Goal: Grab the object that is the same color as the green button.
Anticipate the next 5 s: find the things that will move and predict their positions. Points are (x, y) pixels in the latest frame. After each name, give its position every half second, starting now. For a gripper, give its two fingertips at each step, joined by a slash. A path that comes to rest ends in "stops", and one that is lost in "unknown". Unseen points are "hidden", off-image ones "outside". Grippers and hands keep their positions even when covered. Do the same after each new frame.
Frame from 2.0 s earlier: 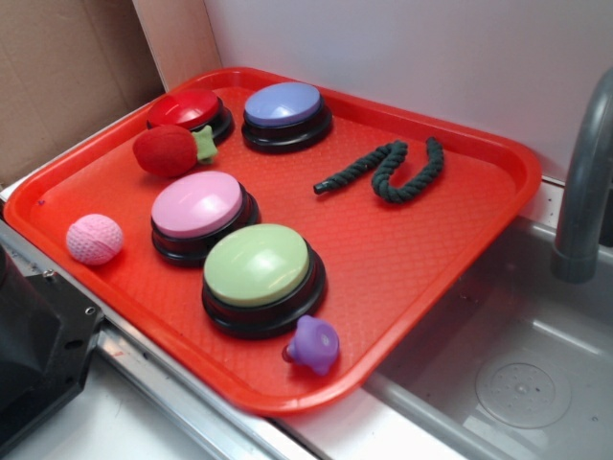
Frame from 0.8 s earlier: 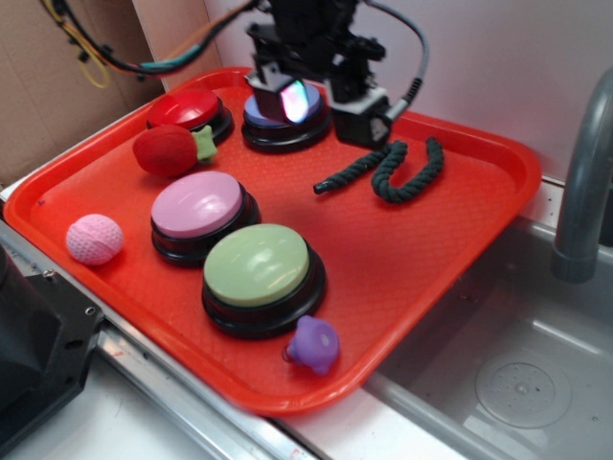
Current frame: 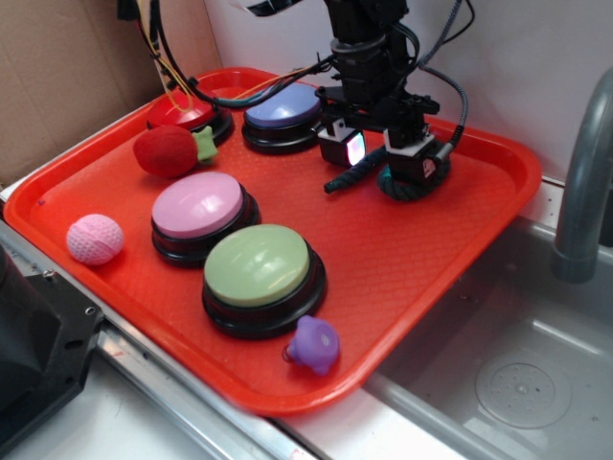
dark green rope: (395, 172) (393, 180) (345, 199) (344, 199) (343, 199) (339, 198) (331, 195) (322, 191) stops
pink button with black base: (204, 218) (204, 218) (204, 218) (204, 218) (204, 218) (204, 218) (204, 218) (204, 218) (204, 218) (202, 219) (192, 229)
robot's right gripper: (376, 184)/(430, 199) (364, 200)/(399, 212) (306, 180)/(324, 188) (283, 92)/(309, 98) (348, 186)/(388, 225) (364, 199)/(405, 236) (353, 197)/(377, 213) (303, 128)/(319, 133) (274, 126)/(308, 127) (282, 204)/(341, 210) (312, 219)/(372, 233)

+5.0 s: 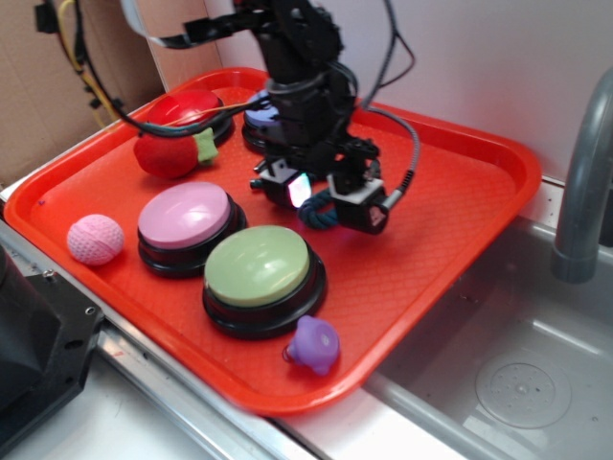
dark green rope: (324, 192) (326, 193) (330, 195) (330, 195) (330, 195) (330, 195) (336, 192) (346, 187) stops
pink button with black base: (192, 229) (191, 228) (191, 227) (191, 227) (191, 227) (191, 228) (177, 235) stops
robot's right gripper: (312, 219)/(372, 233) (334, 213)/(371, 224) (315, 183)/(336, 188) (287, 104)/(306, 106) (263, 146)/(316, 143) (240, 180)/(311, 153) (271, 207)/(341, 186) (277, 177)/(349, 156) (272, 161)/(344, 141) (281, 161)/(352, 145) (296, 178)/(365, 166)

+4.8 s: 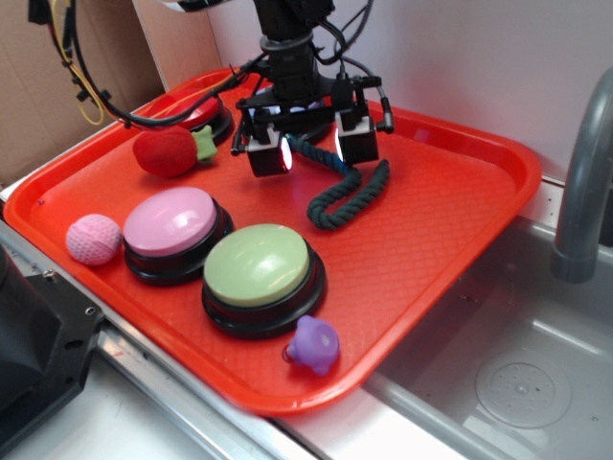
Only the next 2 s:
dark green rope: (343, 187) (345, 189) (344, 194) (336, 199) (328, 184)
robot's right gripper: (291, 175)/(361, 162) (301, 181)/(370, 170) (313, 178)/(361, 171) (323, 176)/(349, 173) (310, 103)/(330, 103)

